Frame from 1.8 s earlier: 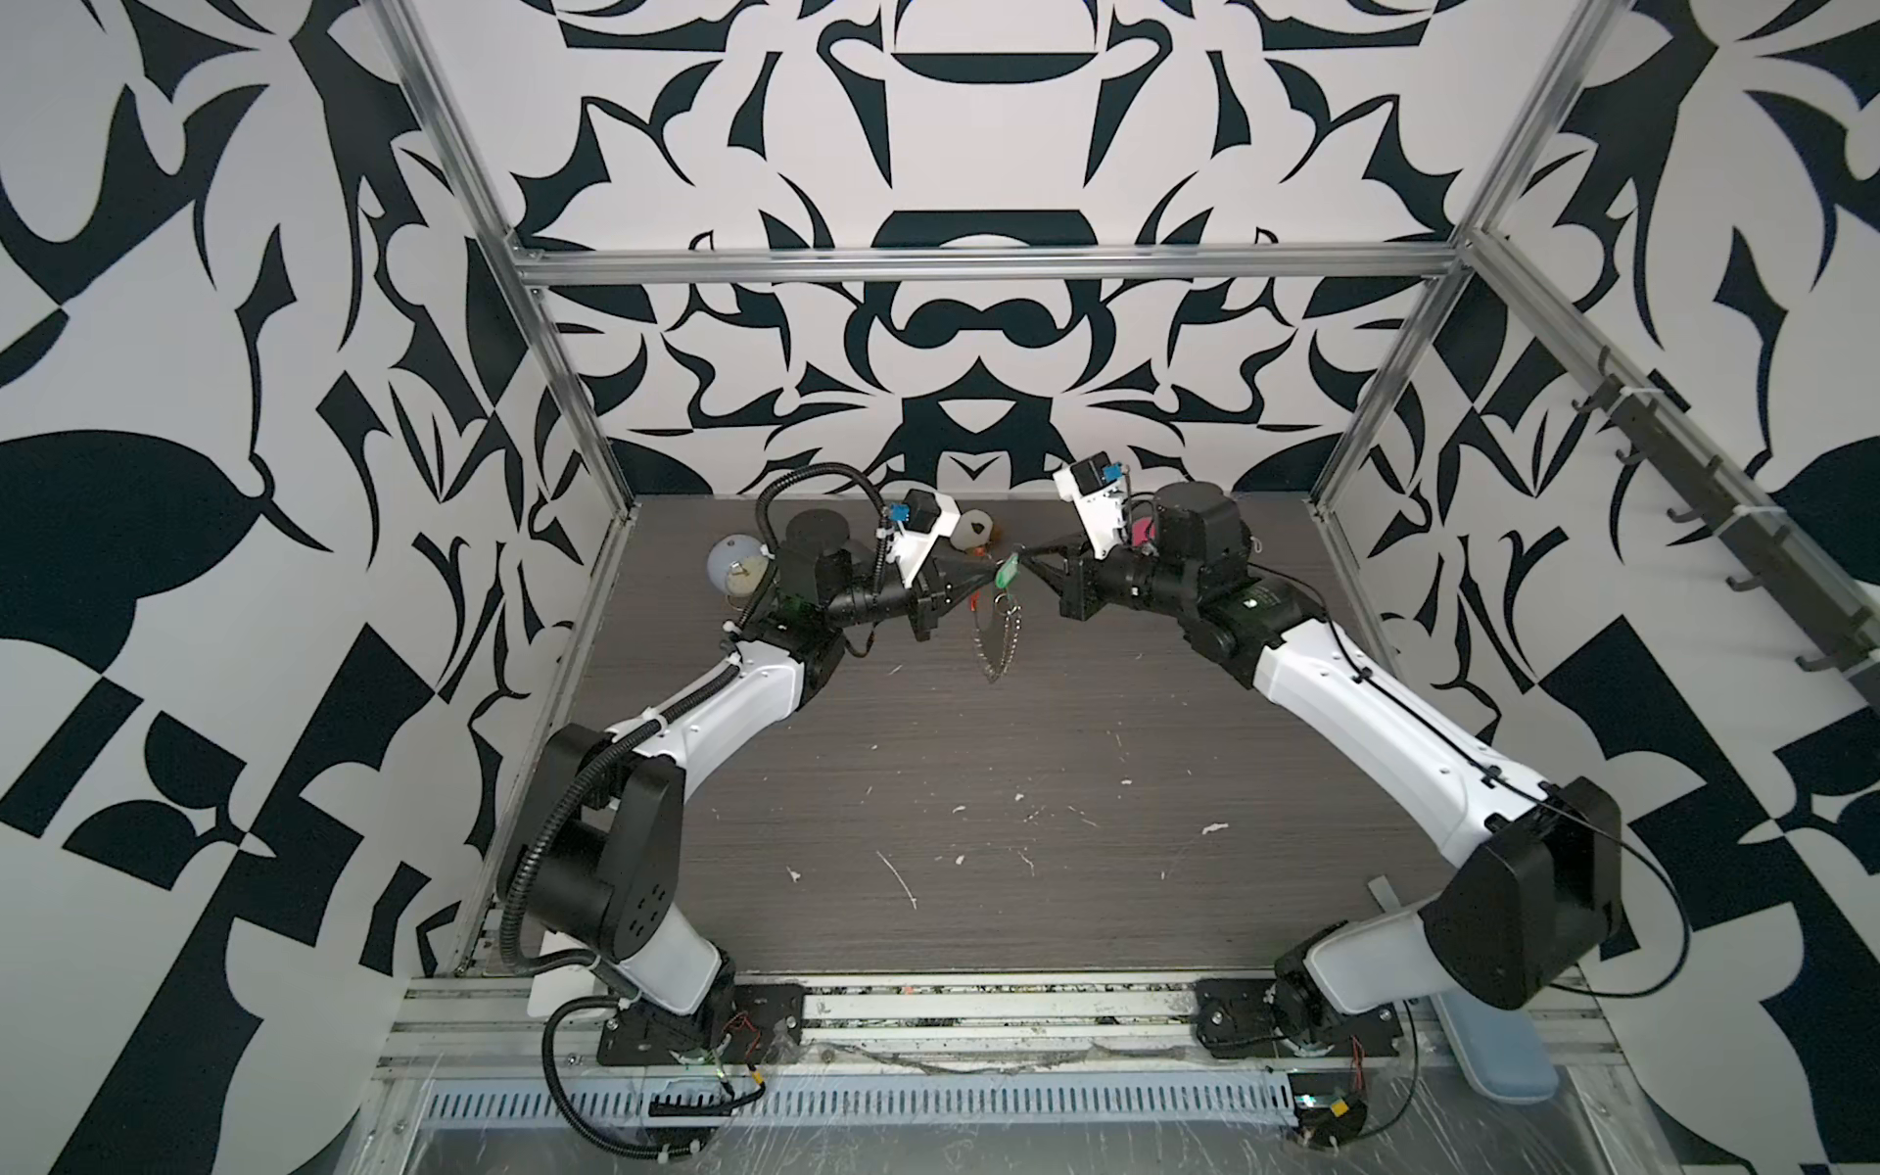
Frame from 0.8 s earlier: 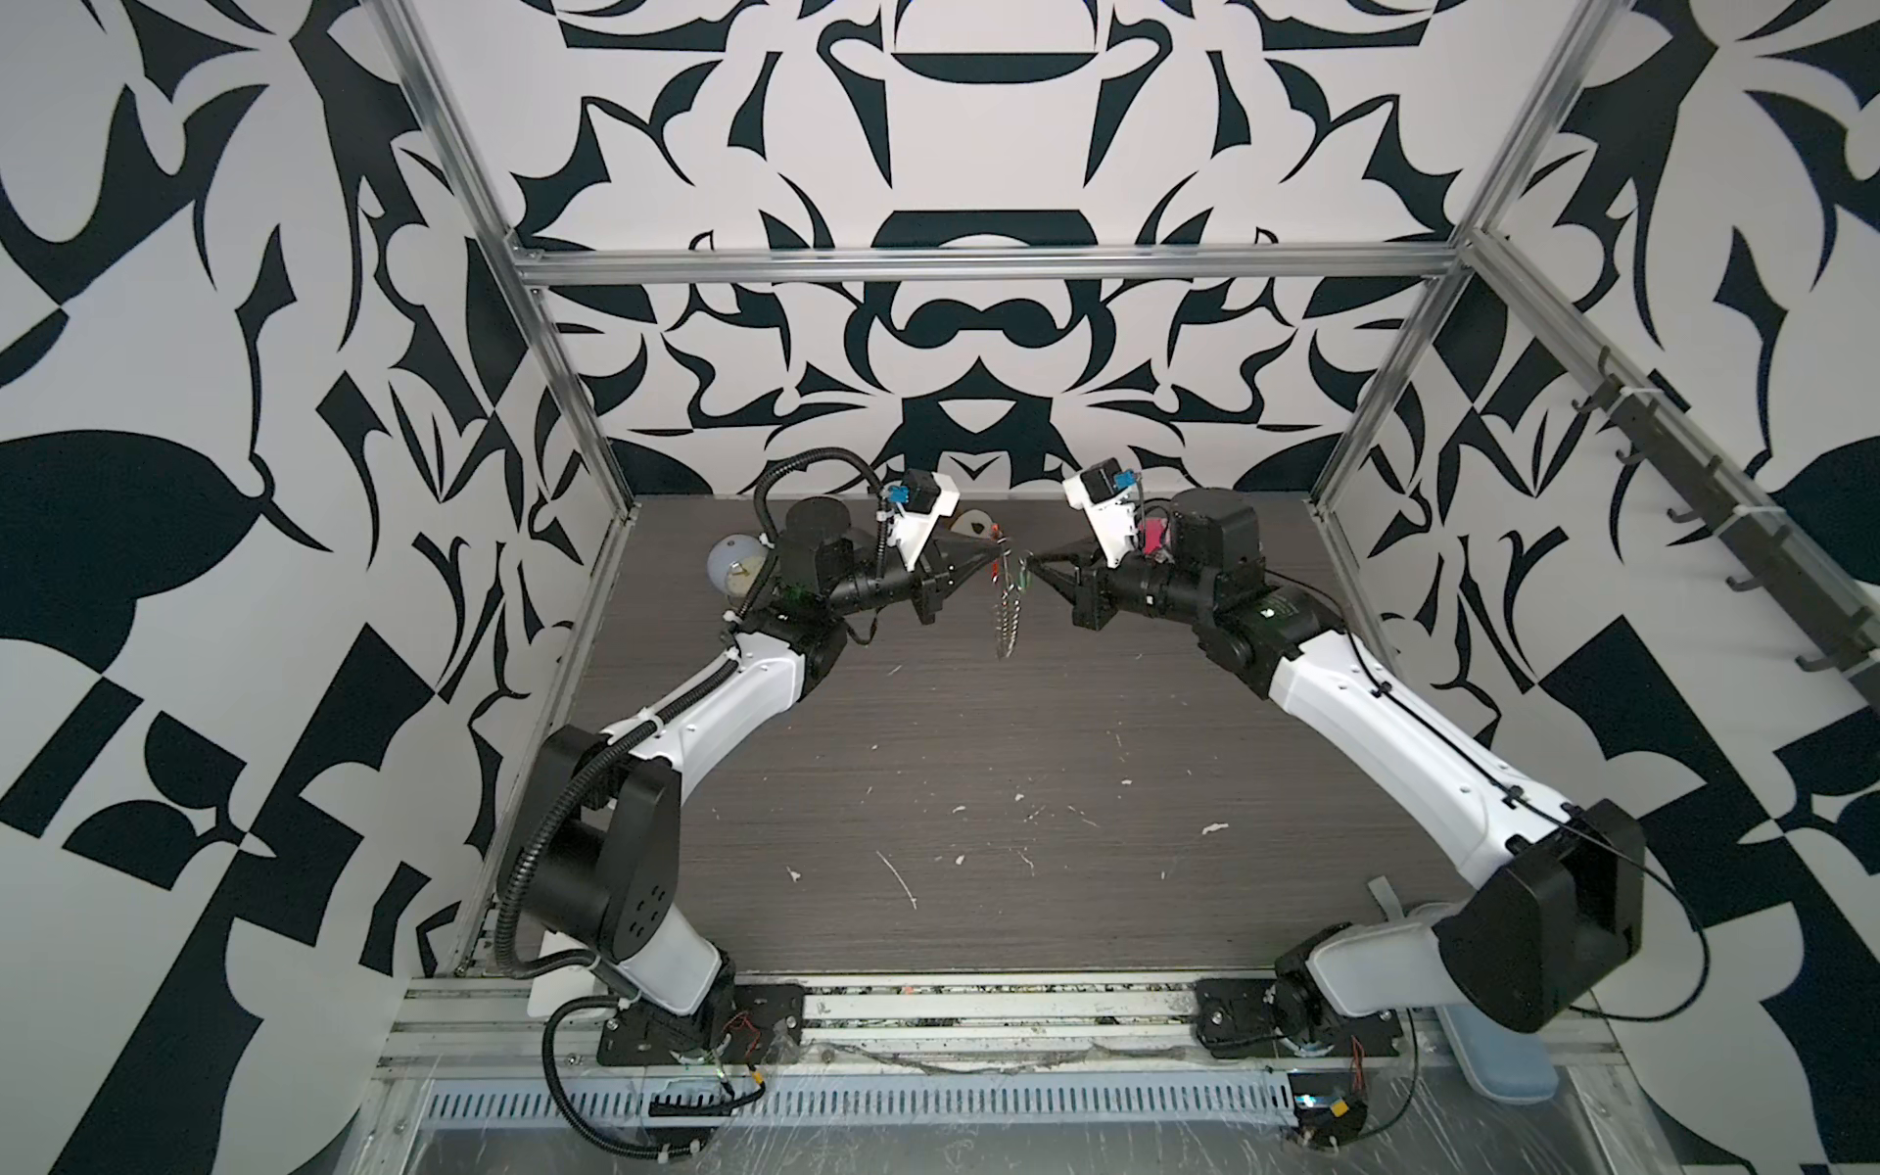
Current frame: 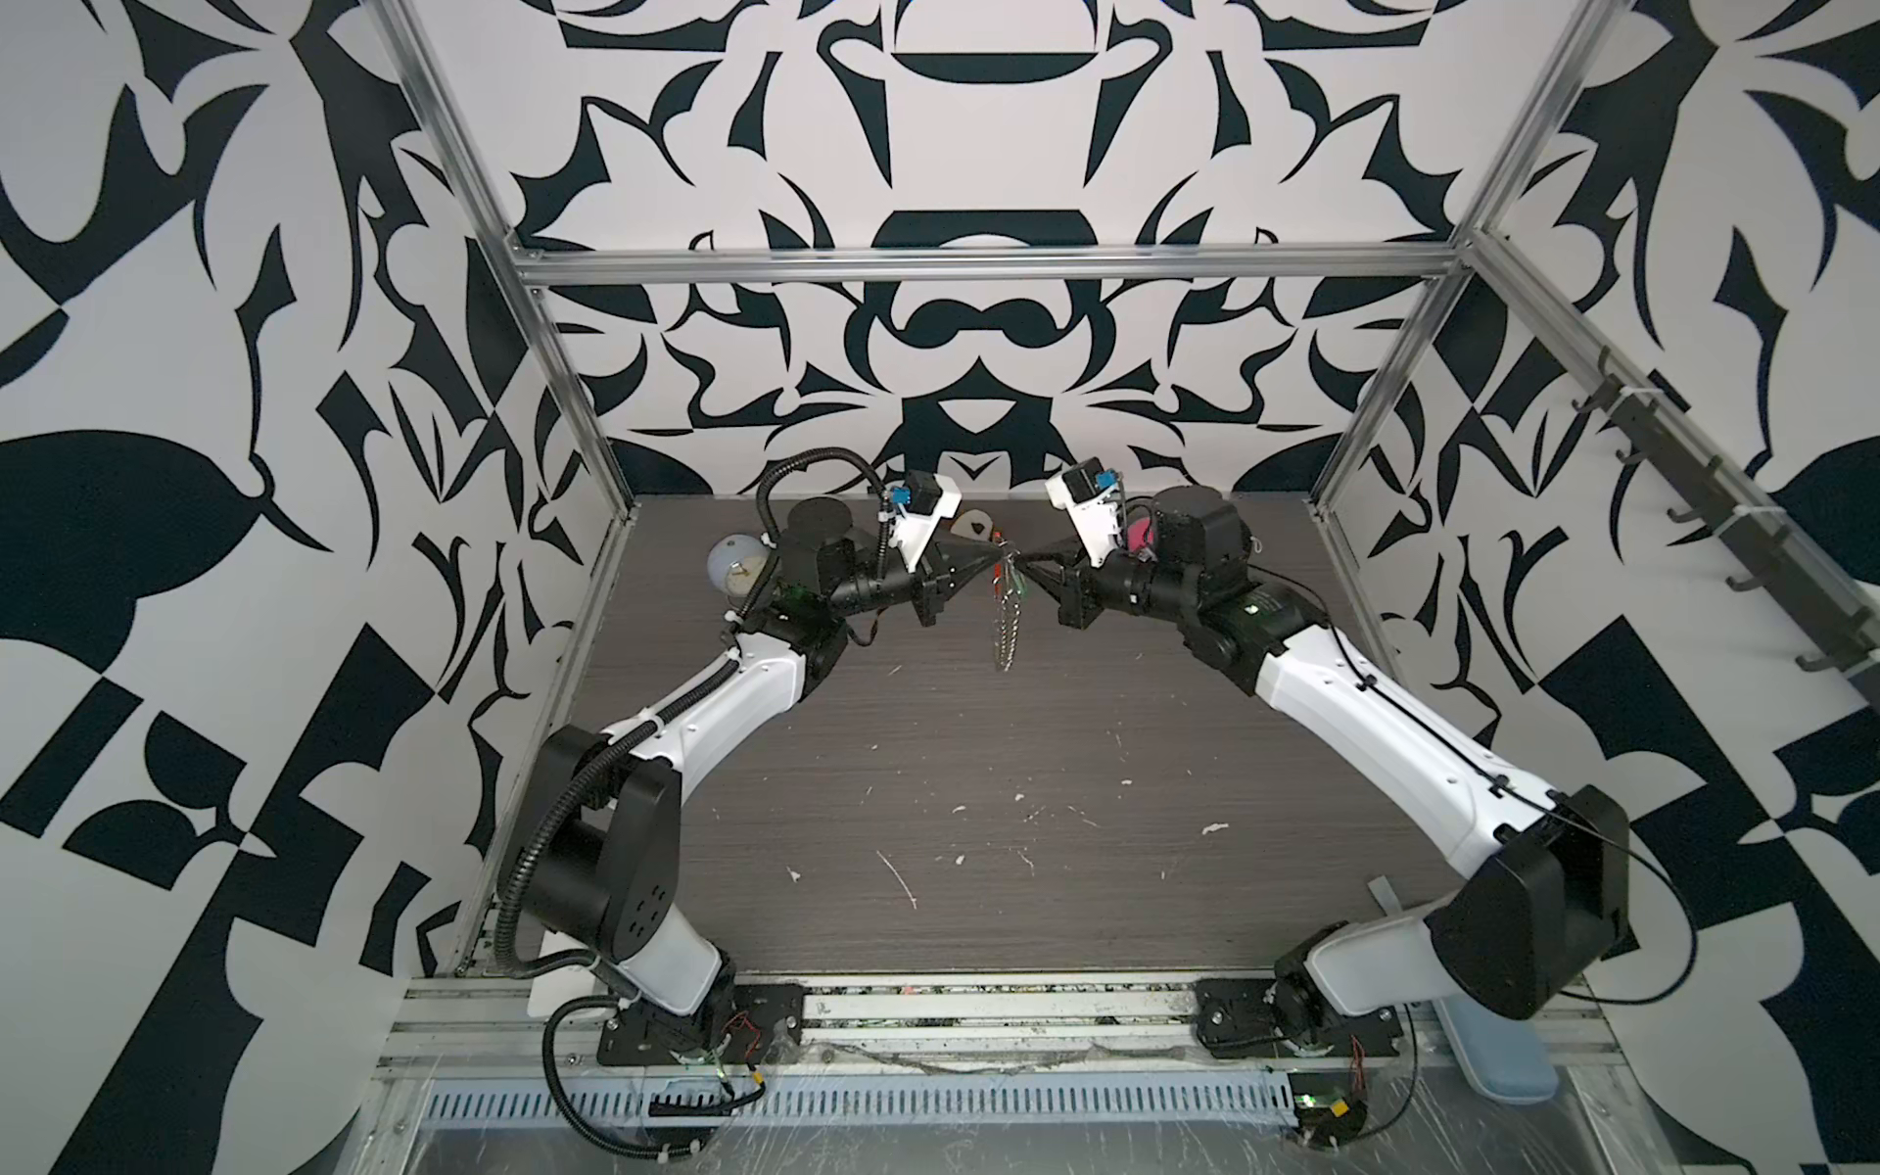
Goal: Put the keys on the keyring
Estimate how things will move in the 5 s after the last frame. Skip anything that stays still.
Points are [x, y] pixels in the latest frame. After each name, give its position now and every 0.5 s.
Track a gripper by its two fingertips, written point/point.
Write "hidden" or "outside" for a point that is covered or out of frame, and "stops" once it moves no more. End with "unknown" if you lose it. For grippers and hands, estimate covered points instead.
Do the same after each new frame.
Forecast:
right gripper: [1016, 555]/[1016, 564] [1007, 546]/[1007, 555] [1012, 546]/[1012, 555] [1015, 543]/[1015, 552] [1019, 538]/[1019, 547] [1026, 536]/[1026, 546] [1028, 538]/[1028, 550] [1022, 538]/[1022, 551] [1012, 535]/[1012, 549] [999, 526]/[1000, 538] [999, 520]/[1000, 532]

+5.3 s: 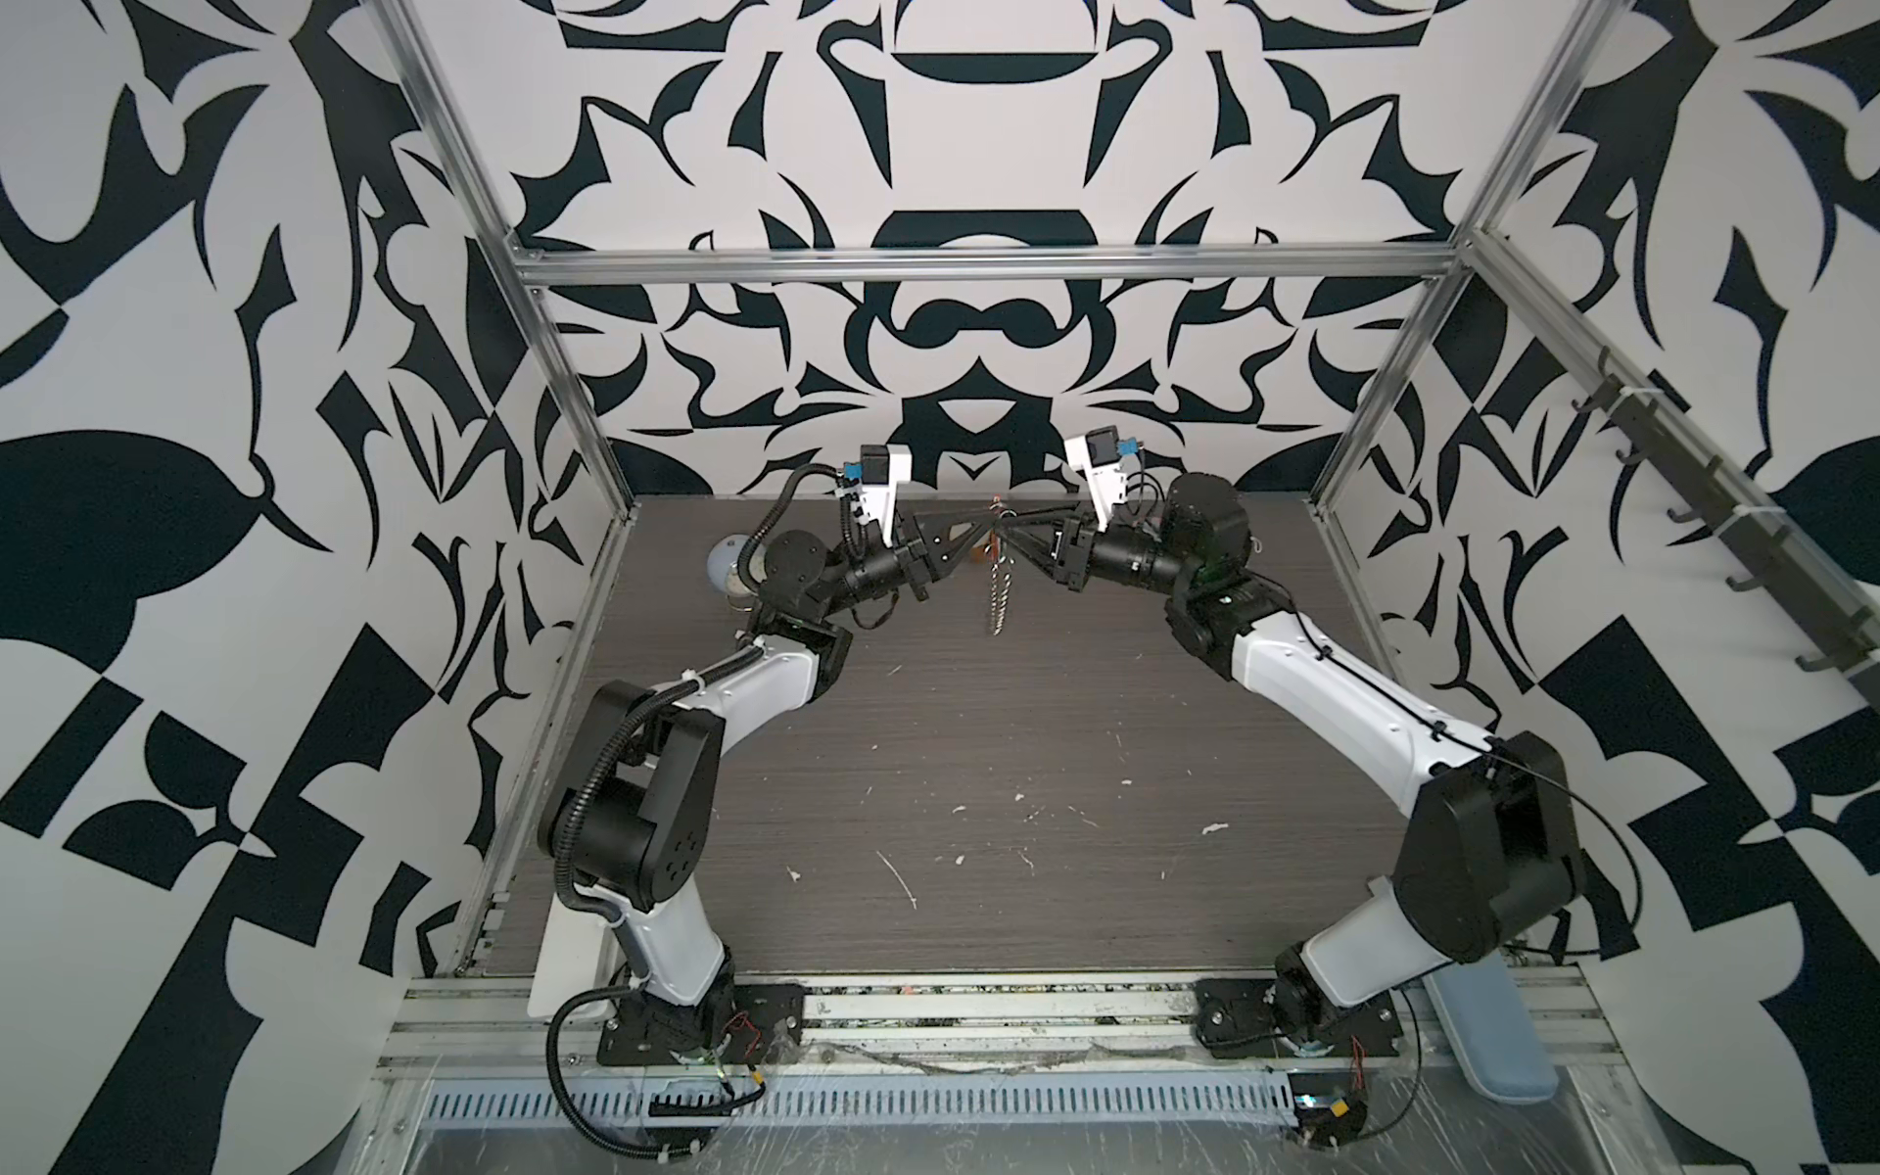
red key: [987, 546] [986, 548] [983, 550] [981, 549] [984, 546] [987, 546] [987, 546] [982, 539] [972, 527] [977, 510] [989, 507]

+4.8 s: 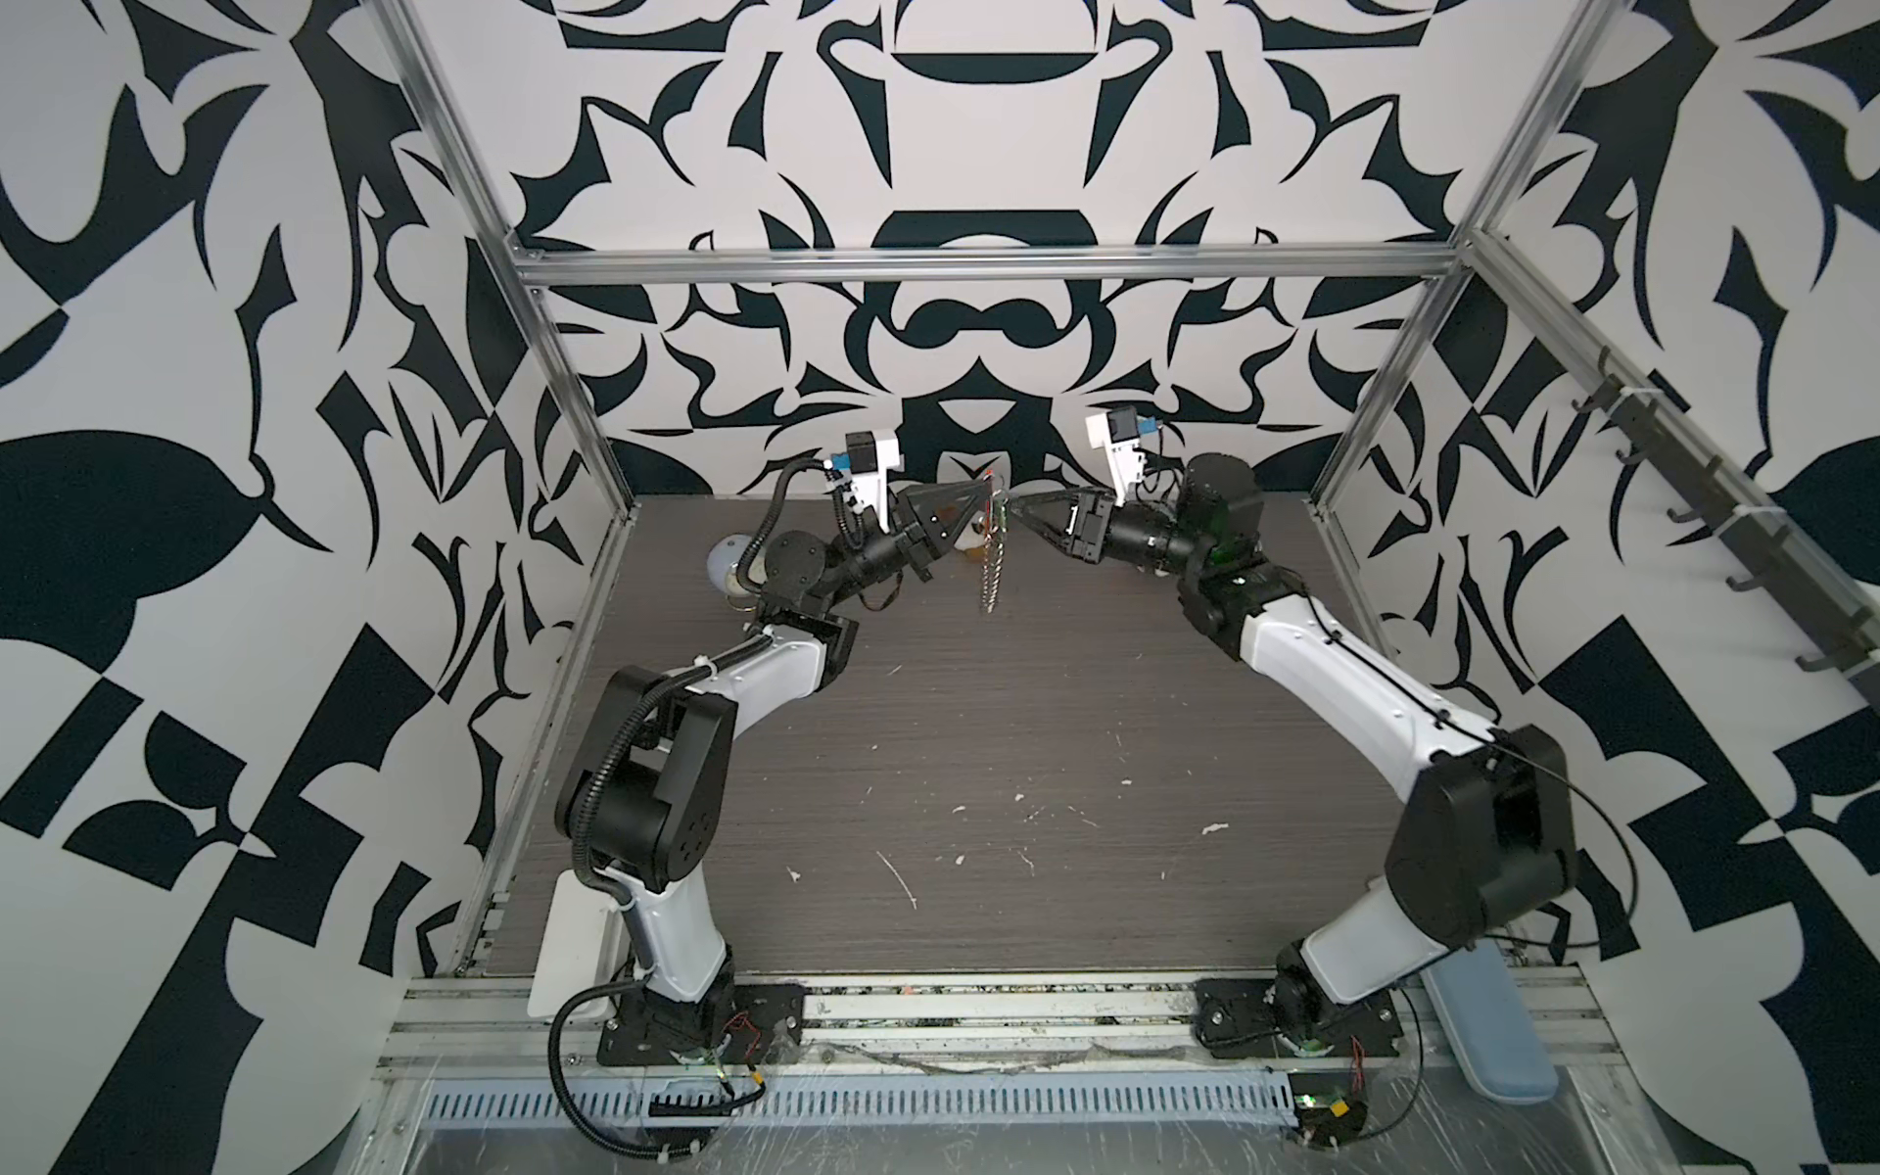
large metal keyring with small rings: [993, 549] [988, 559] [985, 561] [992, 559] [988, 560] [992, 555] [985, 555] [989, 572] [992, 599] stops
red key: [990, 493] [988, 526] [987, 531] [987, 533] [987, 531] [987, 529] [990, 529] [1013, 545] [1031, 578] stops
green key: [999, 517] [1001, 524] [1002, 526] [1004, 526] [1002, 525] [1004, 523] [1000, 523] [996, 542] [998, 565] stops
left gripper: [990, 488]/[993, 496] [992, 492]/[995, 501] [993, 493]/[996, 502] [993, 493]/[996, 502] [993, 491]/[996, 499] [993, 490]/[996, 499] [990, 488]/[993, 497] [990, 516]/[993, 525] [995, 551]/[995, 560] [987, 570]/[987, 579] [984, 548]/[984, 557]

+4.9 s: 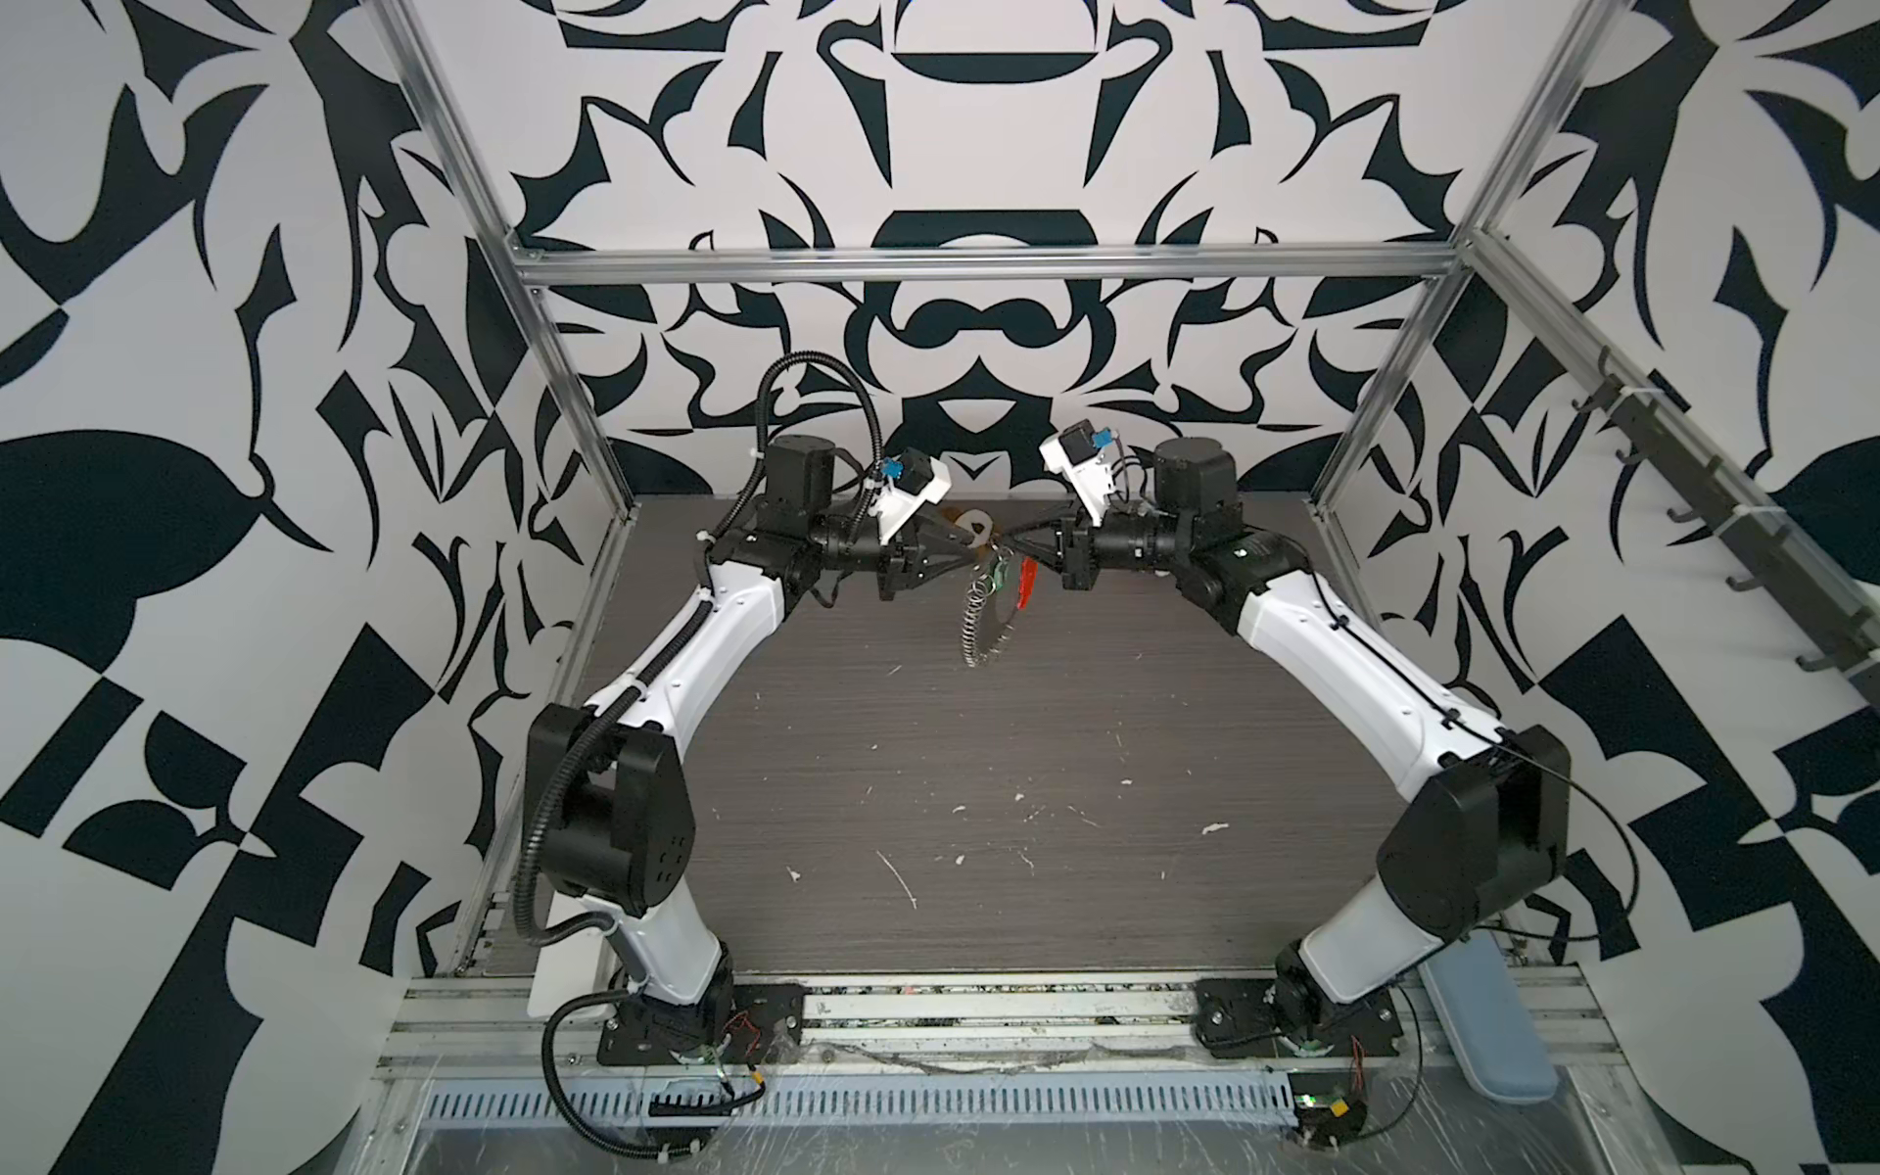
large metal keyring with small rings: [990, 605] [987, 608] [992, 601] [988, 599] [1001, 591] [993, 560] [976, 542] [979, 539] [995, 545] stops
red key: [1028, 582] [1026, 584] [1028, 577] [1021, 575] [996, 557] [960, 547] [953, 491] [963, 489] [983, 525] stops
green key: [996, 573] [993, 575] [995, 573] [994, 569] [1004, 550] [999, 514] [1009, 501] [1014, 495] stops
left gripper: [984, 549]/[984, 558] [987, 542]/[987, 550] [994, 531]/[994, 547] [999, 529]/[999, 546] [998, 523]/[998, 532] [993, 487]/[996, 496] [1003, 474]/[1006, 483] [1010, 467]/[1012, 476] stops
right gripper: [993, 532]/[999, 540] [993, 534]/[996, 543] [998, 530]/[1001, 541] [1002, 524]/[1008, 536] [1011, 504]/[1017, 518] [1019, 483]/[1025, 495] [1017, 488]/[1015, 510] [1023, 484]/[1019, 505] [1035, 472]/[1034, 486] [1044, 463]/[1042, 477] [1041, 456]/[1039, 469]

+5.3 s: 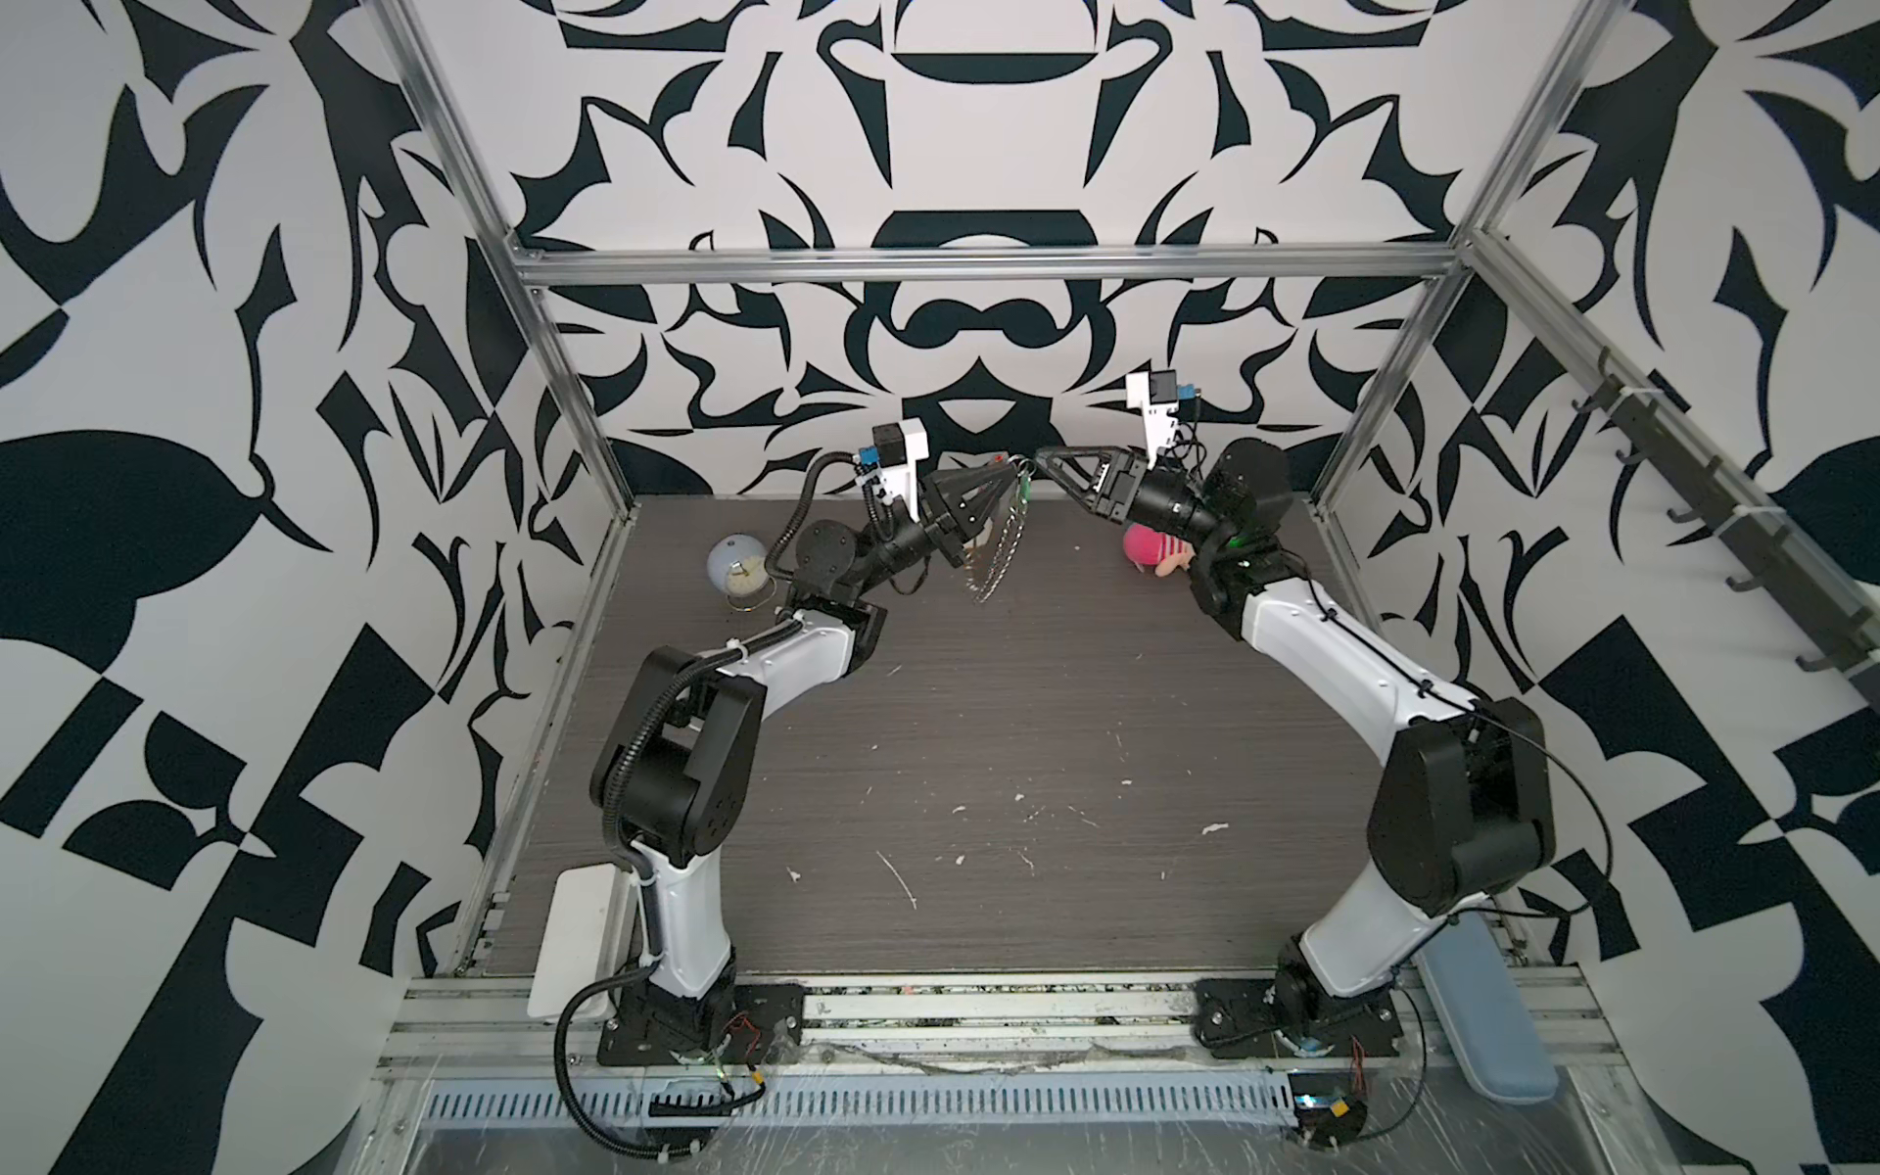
red key: [990, 517] [1031, 488] [993, 495] [1000, 472] [1004, 495] [987, 499] [1005, 505] stops
right gripper: [1037, 452]/[1037, 464] [1034, 452]/[1034, 464] [1026, 455]/[1027, 467] [1022, 456]/[1025, 468] [1019, 465]/[1020, 478] [1010, 482]/[1007, 499] [1046, 461]/[1043, 476] [1016, 459]/[1016, 474] stops

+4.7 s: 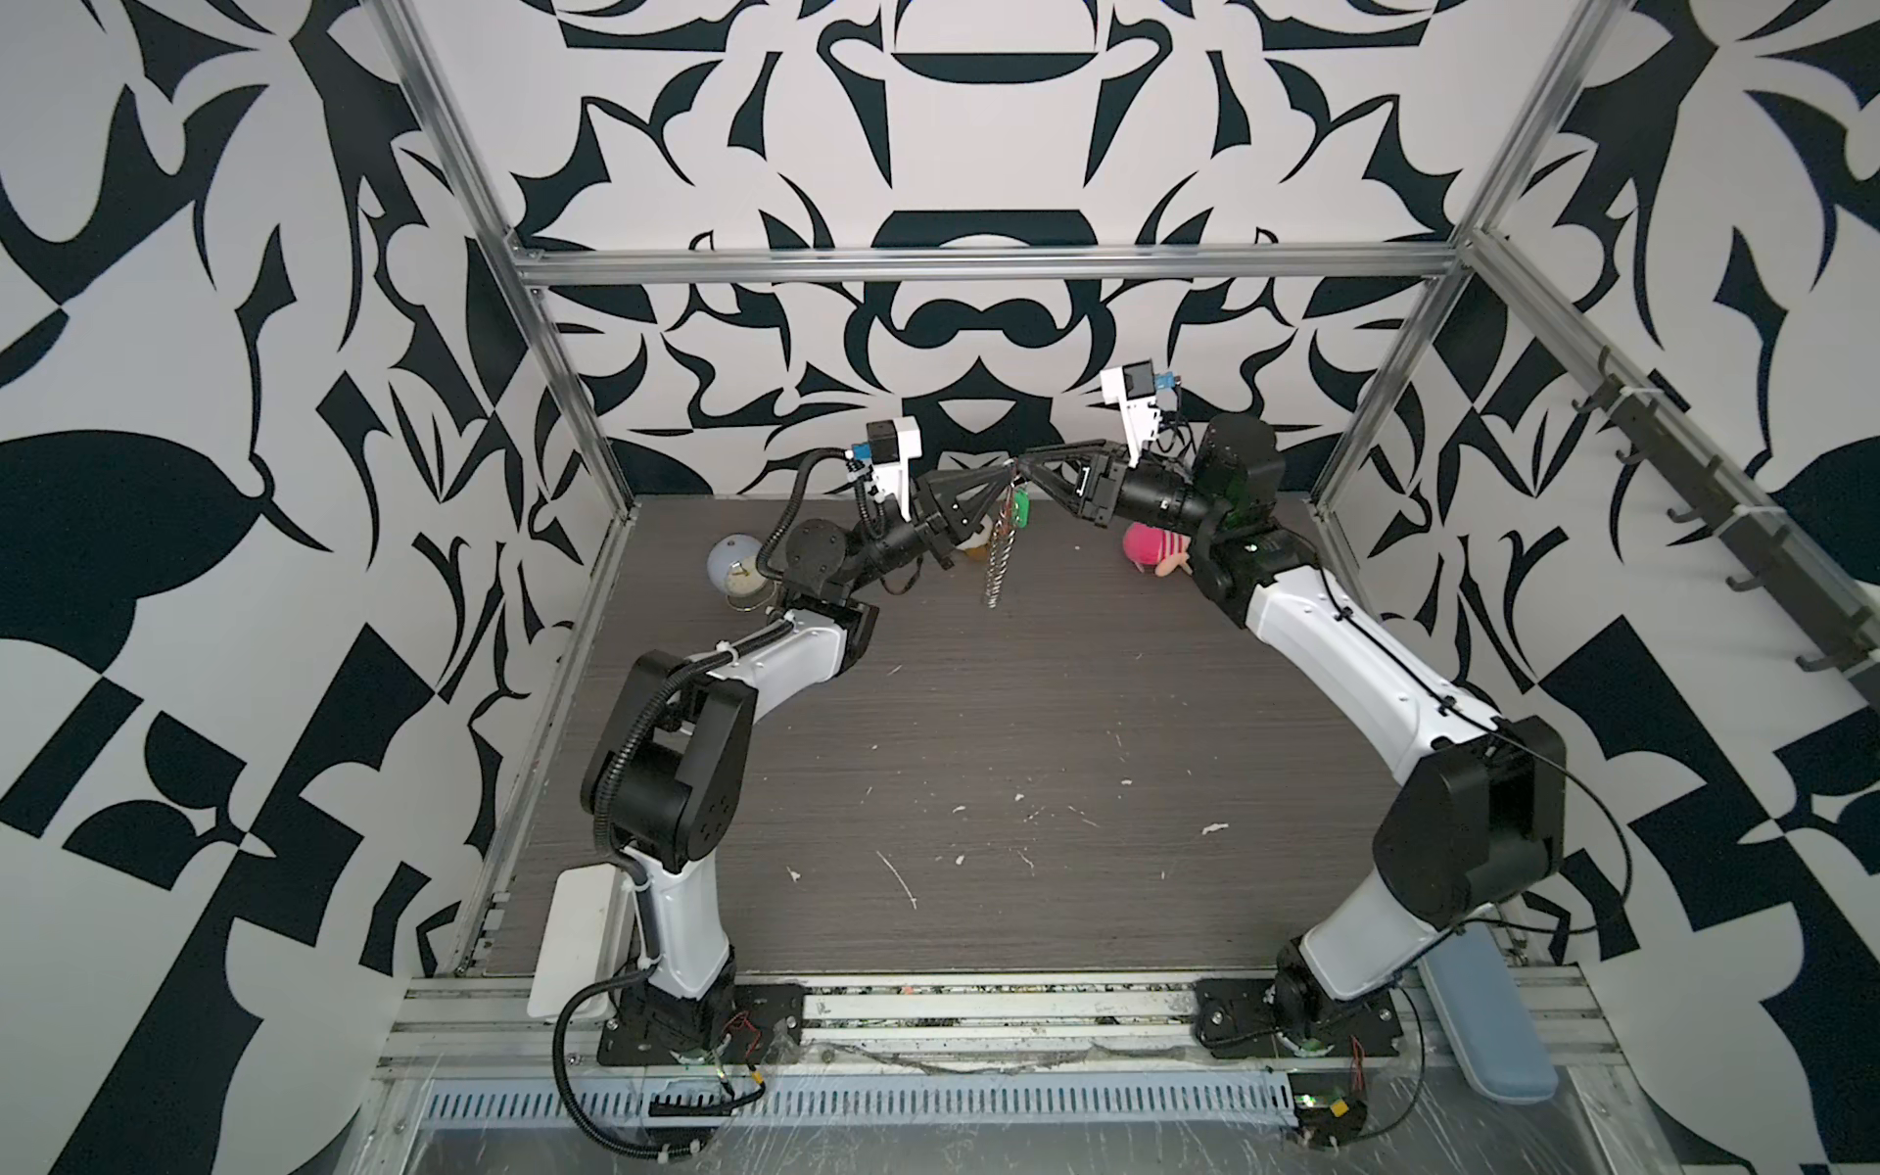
large metal keyring with small rings: [1005, 535] [999, 535] [1010, 538] [1010, 538] [1010, 538] [1008, 546] [1001, 569] [999, 594] [975, 617] stops
red key: [1005, 505] [1002, 511] [1007, 508] [1007, 505] [1007, 505] [1015, 515] [1030, 540] [1026, 567] [990, 587] [993, 587] [1007, 590]
green key: [1022, 505] [1019, 505] [1022, 505] [1022, 505] [1019, 503] [1015, 513] [1012, 539] [1003, 562] [981, 587] stops
left gripper: [1014, 458]/[1016, 467] [1014, 461]/[1016, 470] [1010, 461]/[1014, 470] [1010, 461]/[1014, 470] [1010, 459]/[1014, 468] [1002, 467]/[1005, 477] [984, 493]/[987, 504] [984, 533]/[984, 544] [981, 546]/[978, 564] stops
right gripper: [1022, 452]/[1022, 464] [1019, 452]/[1019, 464] [1016, 452]/[1019, 464] [1016, 455]/[1019, 467] [1016, 455]/[1019, 469] [1014, 464]/[1017, 478] [1008, 489]/[1011, 500] [995, 525]/[998, 534] [987, 549]/[987, 561] stops

